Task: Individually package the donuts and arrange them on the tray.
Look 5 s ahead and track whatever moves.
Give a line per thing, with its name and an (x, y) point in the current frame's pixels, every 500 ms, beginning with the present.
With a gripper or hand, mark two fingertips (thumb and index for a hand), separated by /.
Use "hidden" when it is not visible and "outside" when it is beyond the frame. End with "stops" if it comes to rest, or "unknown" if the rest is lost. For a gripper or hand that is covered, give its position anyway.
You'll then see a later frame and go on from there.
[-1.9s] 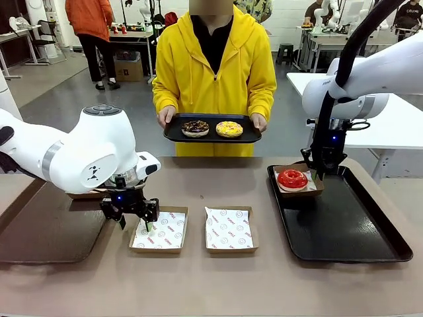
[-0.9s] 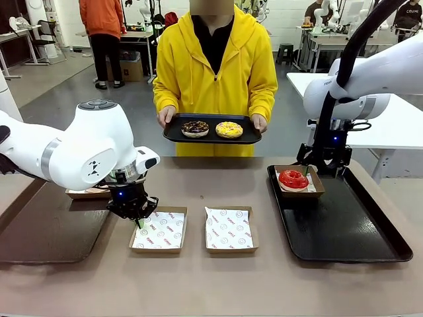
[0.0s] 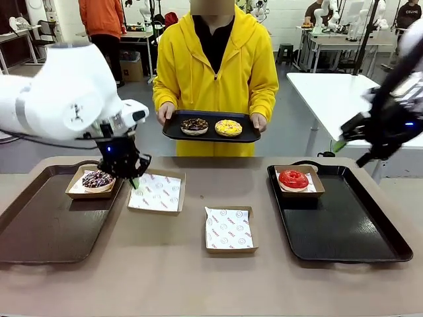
paper-lined cardboard box: (157, 192) (160, 180) (164, 168) (167, 164) (167, 165) (167, 165) (167, 166) (167, 166) (145, 166) (99, 172) (69, 180)
chocolate donut with sprinkles: (194, 127) (194, 127) (194, 127) (191, 123) (178, 146) (172, 166) (172, 166) (172, 166) (151, 167) (107, 173) (79, 182)
hand on the left: (168, 118)/(165, 126) (183, 121)/(178, 129) (198, 124)/(192, 131) (202, 120)/(192, 124) (193, 142)/(182, 147) (188, 141)/(180, 146) (173, 126)/(169, 132) (162, 123)/(159, 131) (160, 124)/(157, 130) (163, 123)/(160, 130) (168, 122)/(165, 129)
robot's left gripper: (136, 185)/(135, 185) (140, 160)/(140, 160) (146, 158)/(146, 158) (147, 157)/(147, 157) (147, 157)/(147, 157) (147, 157)/(147, 157) (147, 157)/(147, 157) (147, 157)/(147, 157) (140, 155)/(139, 155) (75, 159)/(75, 159) (42, 174)/(42, 174)
robot's right gripper: (360, 166)/(338, 150) (418, 175)/(415, 152) (419, 185)/outside (417, 186)/(422, 160) (418, 186)/outside (417, 186)/(422, 160) (417, 186)/(422, 160) (417, 186)/(422, 160) (408, 181)/(410, 157) (356, 162)/(342, 142) (315, 173)/(294, 160)

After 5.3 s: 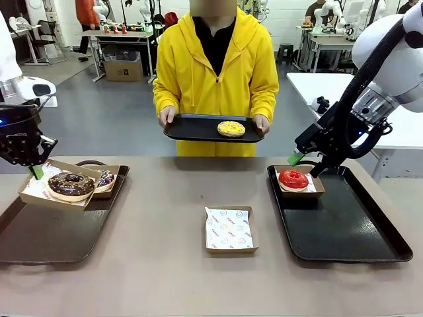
paper-lined cardboard box: (60, 185) (61, 184) (58, 187) (47, 197) (38, 205) (39, 205) (39, 205) (37, 207) (38, 212) (39, 216) (38, 219)
chocolate donut with sprinkles: (71, 187) (72, 186) (68, 189) (56, 198) (46, 206) (47, 205) (47, 205) (46, 207) (46, 212) (46, 217) (46, 219)
robot's left gripper: (38, 177)/(38, 177) (39, 177)/(39, 177) (36, 180)/(36, 180) (19, 191)/(19, 191) (17, 197)/(17, 197) (17, 196)/(17, 196) (18, 196)/(17, 196) (16, 199)/(16, 199) (15, 207)/(15, 207) (27, 210)/(7, 211) (31, 207)/(1, 208)
robot's right gripper: (312, 176)/(291, 164) (313, 174)/(292, 162) (311, 178)/(287, 169) (289, 194)/(257, 192) (277, 206)/(244, 206) (271, 211)/(239, 211) (271, 210)/(239, 211) (270, 219)/(238, 220) (269, 226)/(237, 226) (261, 230)/(242, 230) (257, 229)/(244, 229)

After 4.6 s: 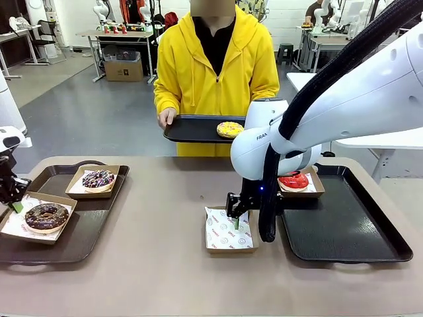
paper-lined cardboard box: (231, 230) (230, 229) (230, 229) (231, 220) (232, 180) (224, 154) (222, 147) (221, 150) (220, 153) stops
yellow donut with sprinkles: (230, 130) (230, 130) (231, 130) (231, 129) (230, 129) (230, 128) (228, 128) (225, 137) (221, 149) (220, 153) (218, 154)
small black serving tray: (213, 129) (213, 129) (214, 128) (214, 128) (214, 128) (212, 128) (211, 127) (212, 128) (215, 129) (210, 129) (201, 130)
hand on the left: (169, 124)/(166, 130) (170, 123)/(166, 130) (171, 123)/(167, 130) (171, 123)/(167, 130) (173, 121)/(169, 128) (188, 113)/(180, 120) (224, 121)/(216, 128) (231, 130)/(226, 140) (229, 137)/(228, 153) (213, 137)/(210, 150) (172, 128)/(169, 136)
hand on the right: (258, 128)/(261, 135) (259, 128)/(262, 134) (259, 128)/(262, 134) (260, 127)/(262, 134) (260, 127)/(262, 134) (259, 127)/(261, 133) (257, 126)/(260, 132) (259, 126)/(262, 132) (262, 126)/(264, 131) (256, 126)/(259, 132) (247, 127)/(249, 132)
robot's left gripper: (29, 209)/(4, 210) (32, 206)/outside (32, 207)/outside (32, 198)/(2, 204) outside outside outside stops
robot's right gripper: (256, 230)/(246, 230) (251, 229)/(250, 229) (251, 228)/(250, 228) (251, 222)/(251, 222) (259, 170)/(259, 170) (249, 148)/(248, 148) (246, 144)/(245, 144) (242, 150)/(241, 150) stops

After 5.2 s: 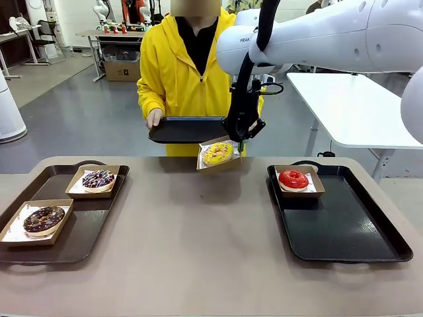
paper-lined cardboard box: (219, 155) (219, 155) (230, 150) (266, 162) (305, 183) (312, 187) (315, 191) (320, 196) (332, 206) (335, 214) (334, 220)
yellow donut with sprinkles: (217, 154) (217, 154) (228, 150) (263, 163) (301, 186) (307, 192) (310, 196) (315, 201) (327, 212) (330, 219) (330, 225)
small black serving tray: (198, 130) (192, 130) (199, 131) (232, 124) (271, 112) (294, 103) (313, 104) (332, 109) (344, 117) (349, 120) (351, 121)
hand on the left: (155, 125)/(152, 131) (150, 126)/(146, 132) (156, 128)/(154, 135) (191, 125)/(190, 132) (238, 118)/(239, 125) (277, 111)/(277, 117) (312, 111)/(312, 119) (344, 114)/(344, 126) (356, 122)/(360, 135) (360, 125)/(365, 138) (360, 125)/(366, 138)
hand on the right: (243, 127)/(245, 133) (237, 127)/(240, 133) (240, 120)/(243, 126) (262, 108)/(264, 114) (290, 97)/(288, 102) (292, 89)/(300, 91) (304, 91)/(311, 91) (317, 97)/(324, 94) (328, 105)/(337, 99) (333, 109)/(341, 104) (333, 109)/(339, 105)
robot's right gripper: (241, 150)/(241, 150) (241, 150)/(241, 150) (246, 145)/(245, 145) (290, 148)/(290, 148) (331, 178)/(330, 178) (335, 183)/(334, 183) (335, 184)/(334, 184) (341, 191)/(340, 191) (356, 202)/(355, 202) (356, 211)/(355, 211) (367, 211)/(340, 210)

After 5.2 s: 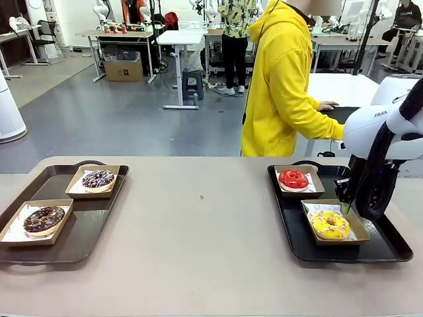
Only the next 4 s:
hand on the left: (360, 125)/(367, 138) (362, 125)/(369, 138) (364, 125)/(373, 138) (364, 125)/(375, 139) stops
robot's right gripper: (360, 212)/(346, 212) (371, 206)/(340, 205) (372, 201)/(341, 193) (399, 182)/(388, 156) (422, 204)/outside (422, 206)/outside stops

